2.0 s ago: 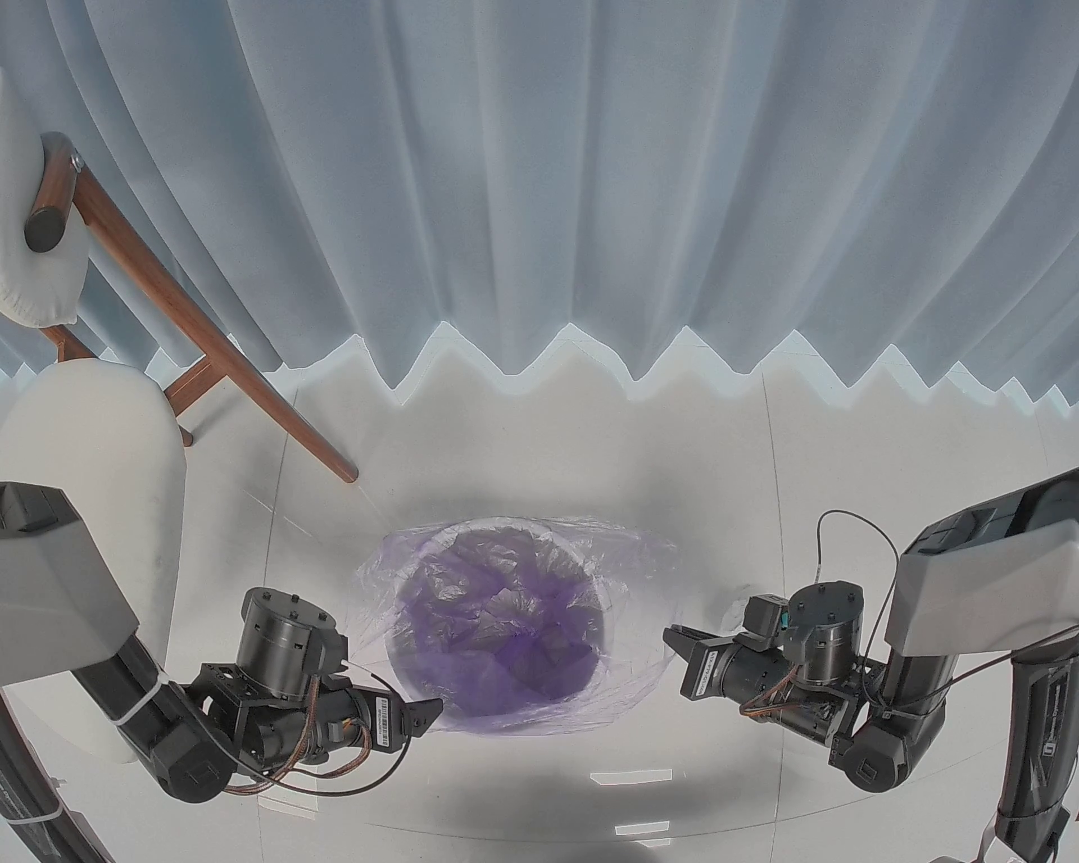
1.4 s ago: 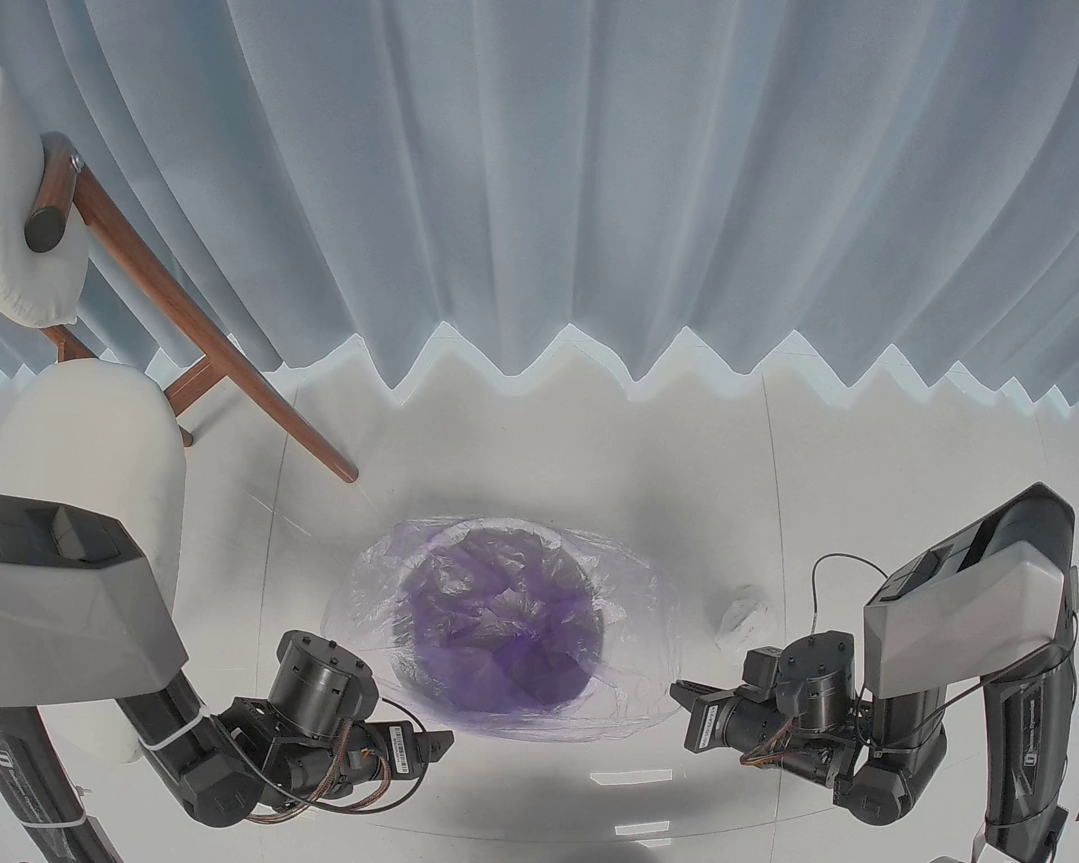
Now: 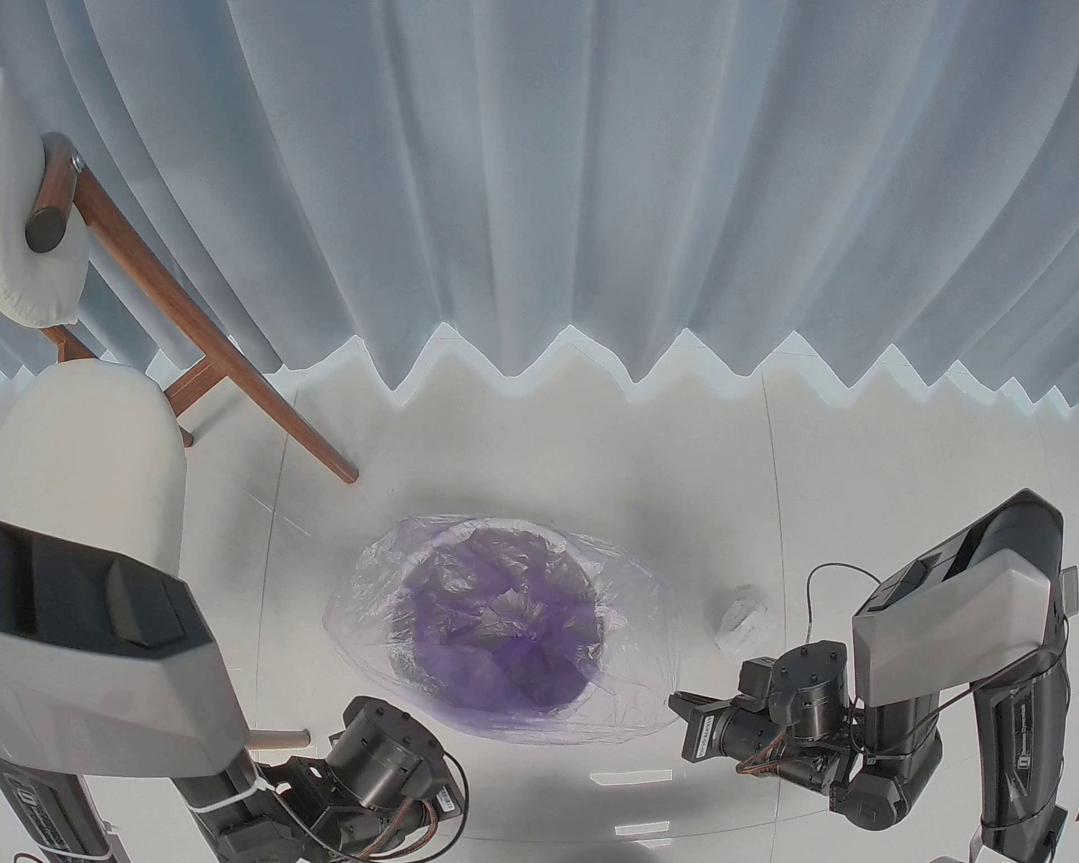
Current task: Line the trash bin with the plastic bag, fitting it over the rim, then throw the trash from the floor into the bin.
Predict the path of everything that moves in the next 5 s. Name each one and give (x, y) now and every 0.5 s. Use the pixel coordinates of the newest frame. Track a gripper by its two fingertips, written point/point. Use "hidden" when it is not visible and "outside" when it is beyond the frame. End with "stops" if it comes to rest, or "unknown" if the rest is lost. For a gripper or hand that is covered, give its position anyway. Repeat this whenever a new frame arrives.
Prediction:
robot's left gripper: (439, 790)/(443, 789) (440, 776)/(444, 775) (406, 724)/(459, 672) (428, 733)/(430, 731) (402, 768)/(406, 766) (399, 736)/(402, 734) (367, 771)/(439, 735) (325, 681)/(381, 623) (321, 615)/(374, 565) (363, 600)/(366, 598) (354, 606)/(357, 604)
robot's right gripper: (675, 703)/(679, 702) (664, 715)/(668, 714) (663, 717)/(667, 716) (663, 718)/(667, 717) (650, 703)/(654, 702) (663, 649)/(669, 649) (650, 679)/(716, 670) (671, 678)/(736, 669) (681, 663)/(747, 658) stops

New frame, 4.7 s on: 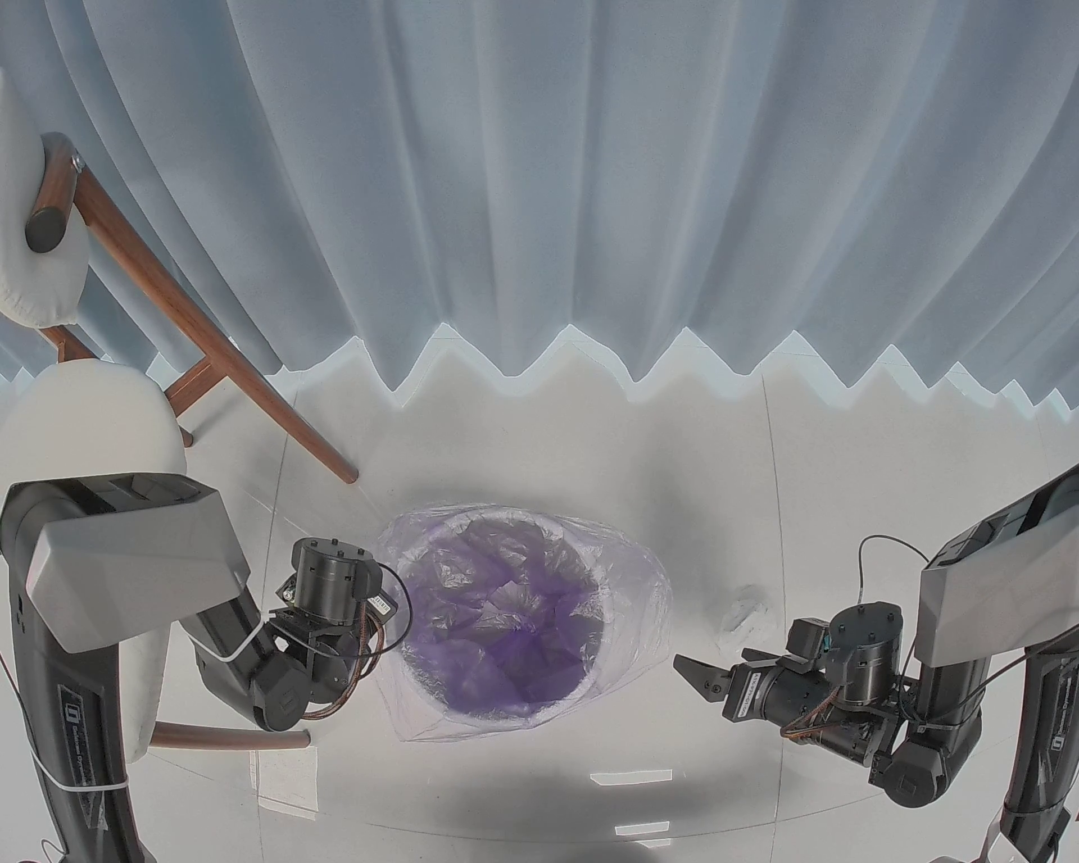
white trash bin: (499, 619) (499, 619) (499, 619) (499, 619) (442, 555) (420, 546) (443, 547) (496, 553) stops
purple plastic bag: (502, 619) (502, 619) (502, 619) (502, 619) (445, 556) (425, 549) (446, 550) (499, 556) stops
crumpled white paper: (742, 624) (742, 624) (742, 624) (742, 624) (700, 587) (686, 583) (702, 581) (739, 579) stops
robot's left gripper: (359, 603)/(361, 601) (355, 607)/(358, 604) (352, 619)/(355, 617) (308, 623)/(311, 622) (286, 650)/(288, 649) (252, 647)/(254, 646) (250, 647)/(252, 646) (265, 657)/(267, 656) (261, 655)/(263, 654) (245, 644)/(248, 643) (245, 642)/(247, 641)
robot's right gripper: (681, 664)/(747, 659) (691, 658)/(754, 658) (789, 627)/(838, 640) (828, 565)/(882, 585) (755, 546)/(817, 548) (727, 562)/(791, 560) (711, 558)/(777, 554) (645, 538)/(715, 536) (607, 512)/(675, 509) (600, 497)/(668, 495) (596, 477)/(670, 478)

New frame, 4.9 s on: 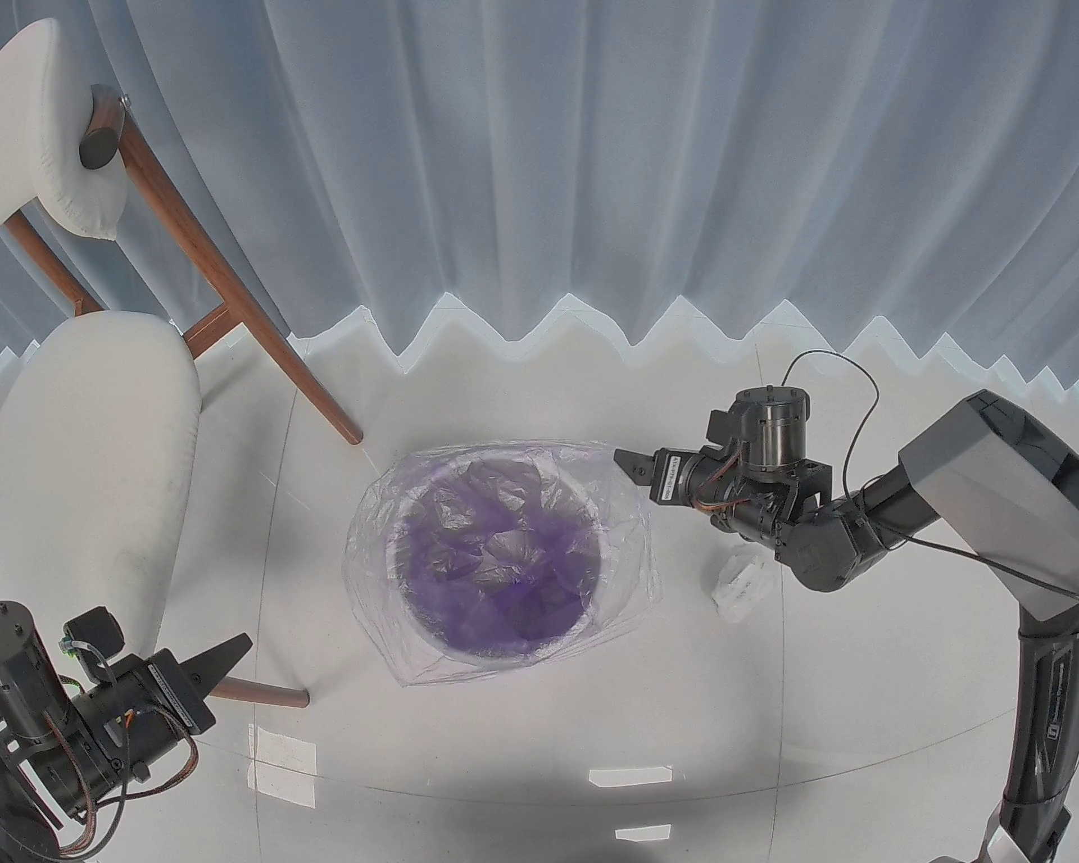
white trash bin: (499, 558) (499, 558) (499, 558) (533, 583) (575, 614) (631, 691) (649, 708) (651, 708) (651, 703) (644, 696) (644, 641)
purple plastic bag: (499, 558) (500, 559) (501, 560) (529, 588) (564, 623) (610, 698) (622, 711) (624, 713) (630, 707) (638, 701) (632, 655)
robot's left gripper: (245, 643)/(247, 642) (237, 639)/(239, 637) (237, 640)/(239, 639) (226, 634)/(228, 632) (240, 640)/(242, 639) (343, 658)/(344, 655) (377, 640)/(388, 628) (418, 636)/(471, 609) (477, 620)/(479, 618) (483, 621)/(486, 619) (455, 680)/(471, 670)
robot's right gripper: (617, 459)/(687, 464) (590, 508)/(665, 509) (553, 561)/(629, 554) (590, 554)/(599, 553) (652, 573)/(663, 571) (734, 634)/(744, 630) (754, 645)/(763, 641) (756, 646)/(765, 641) (756, 642)/(765, 638) (751, 623)/(760, 618) (757, 603)/(766, 600)

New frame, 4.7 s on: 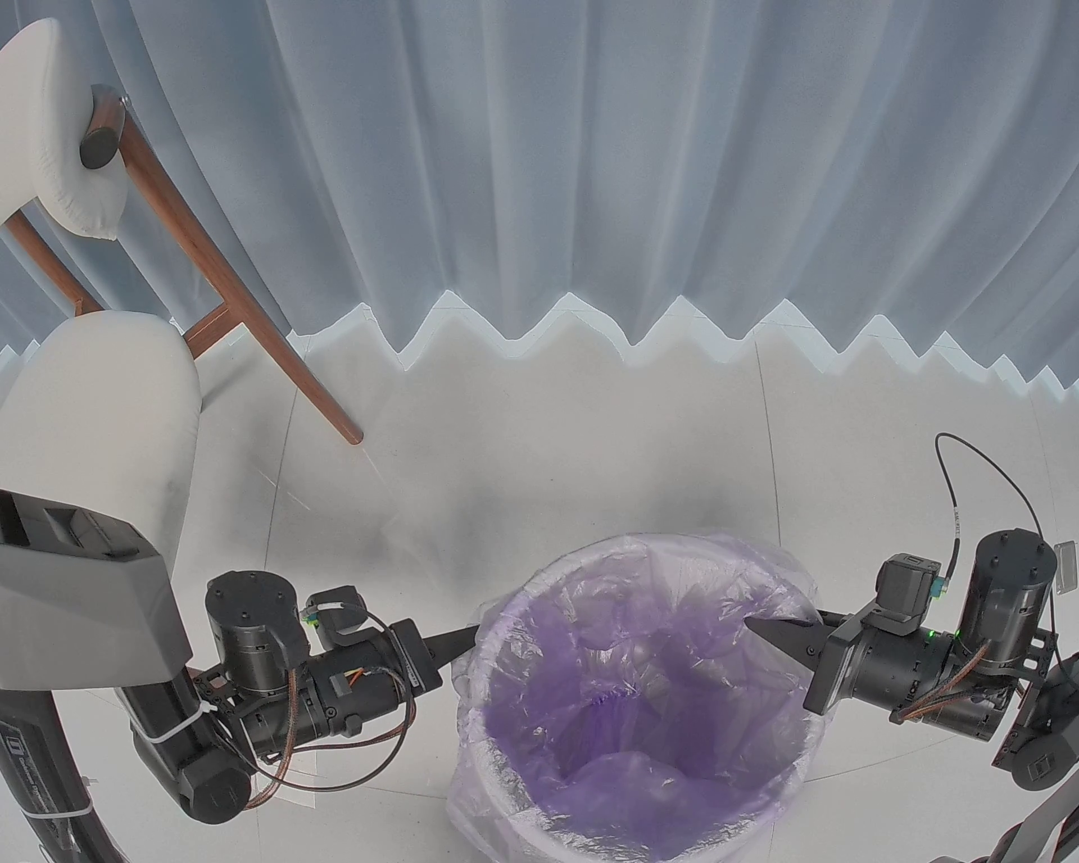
white trash bin: (641, 694) (647, 605) (646, 550) (635, 547) (630, 527) (629, 502) (629, 502) (631, 509) (636, 587) (607, 620) (597, 657)
purple plastic bag: (637, 705) (628, 621) (618, 570) (609, 566) (605, 546) (602, 524) (593, 538) (602, 541) (634, 609) (607, 642) (597, 671)
robot's left gripper: (481, 633)/(484, 632) (397, 690)/(444, 652) (383, 649)/(407, 590) (483, 665)/(501, 652) (483, 675)/(486, 673) (461, 646)/(464, 644) (412, 684)/(414, 682) (384, 697)/(438, 659) (345, 635)/(392, 596) (431, 650)/(517, 636) (470, 636)/(499, 632)
robot's right gripper: (752, 619)/(760, 615) (765, 564)/(773, 563) (750, 512)/(758, 517) (738, 515)/(746, 520) (737, 491)/(745, 498) (739, 481)/(746, 489) (740, 481)/(748, 489) (743, 485)/(751, 492) (740, 520)/(751, 520) (709, 544)/(721, 539) (691, 568)/(702, 562)

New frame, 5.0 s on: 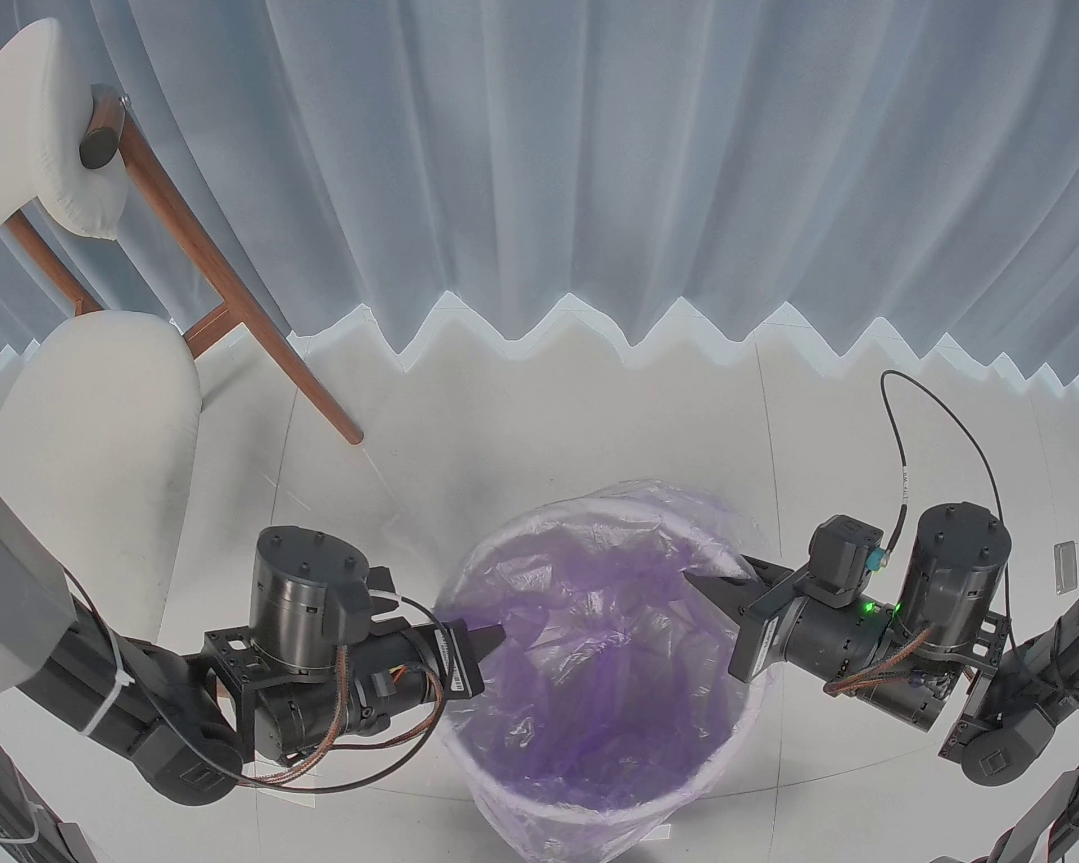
white trash bin: (597, 657) (590, 636) (558, 623) (530, 630) (529, 621) (540, 606) (538, 606) (524, 587) (519, 571) (520, 566) (519, 560)
purple plastic bag: (597, 671) (596, 654) (571, 643) (550, 646) (549, 635) (547, 621) (543, 620) (528, 608) (521, 598) (524, 586) (526, 567)
robot's left gripper: (470, 636)/(499, 632) (477, 620)/(489, 618) (430, 610)/(441, 607) (393, 626)/(403, 624) (391, 610)/(401, 607) (394, 576)/(403, 572) (389, 582)/(398, 578) (372, 567)/(381, 563) (379, 562)/(388, 557) stops
robot's right gripper: (691, 568)/(702, 562) (655, 613)/(733, 565) (694, 523)/(757, 512) (726, 501)/(773, 524) (747, 519)/(751, 521) (735, 519)/(738, 521) (745, 479)/(780, 498) (773, 555)/(817, 575) (686, 637)/(740, 639) (663, 597)/(706, 611) (709, 599)/(712, 600)

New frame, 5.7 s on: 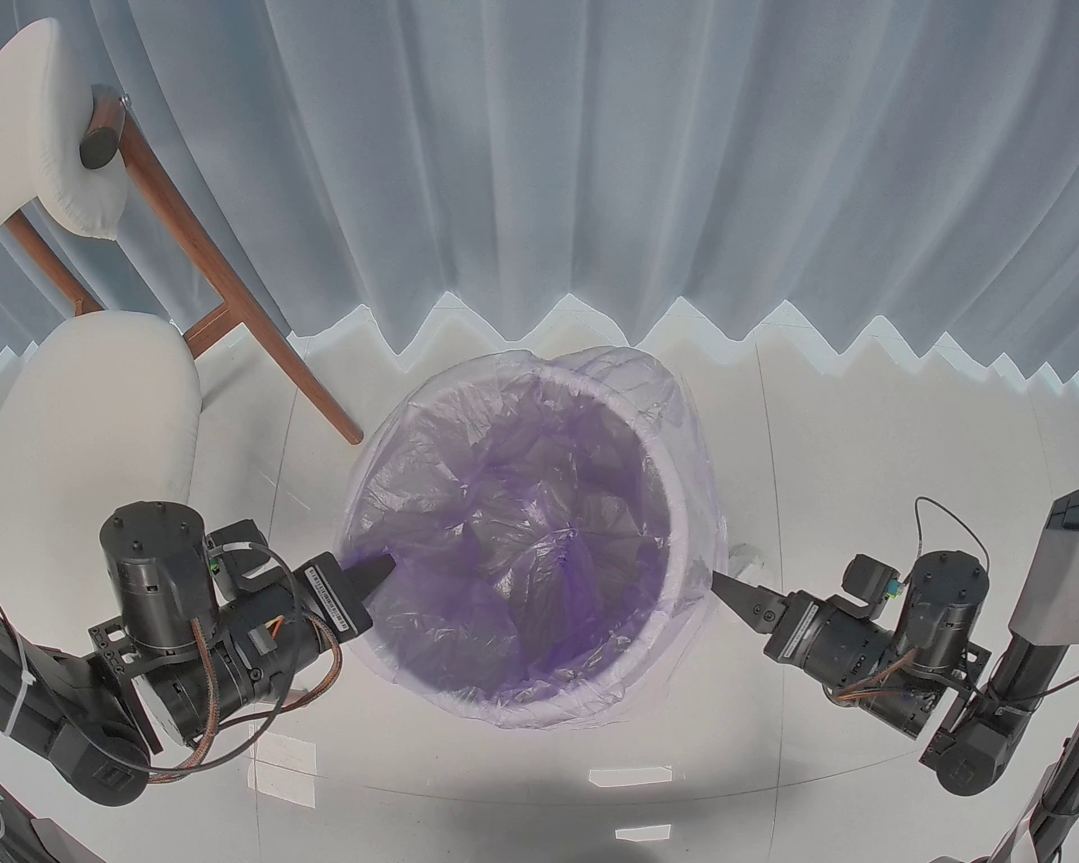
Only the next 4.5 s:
white trash bin: (518, 551) (531, 562) (561, 555) (565, 562) (561, 566) (553, 567) stops
purple plastic bag: (529, 541) (539, 559) (565, 556) (565, 565) (559, 569) (550, 571) stops
crumpled white paper: (740, 583) (740, 583) (740, 583) (740, 583) (740, 583) (740, 583) (743, 582) (760, 574) (783, 524) (794, 487)
robot's left gripper: (381, 567)/(390, 562) (396, 570)/(406, 566) (446, 558)/(456, 555) (458, 557)/(468, 555) (430, 565)/(504, 547) (406, 557)/(486, 538) (315, 501)/(389, 470) (216, 434)/(277, 388) (173, 467)/(236, 434) (112, 486)/(170, 468)
robot's right gripper: (713, 581)/(760, 598) (814, 550)/(853, 574) (798, 568)/(856, 566) (771, 571)/(831, 568) (729, 570)/(790, 563) (722, 578)/(783, 571) (722, 580)/(780, 575) (748, 582)/(753, 582) (792, 524)/(798, 525) (794, 541)/(800, 538)

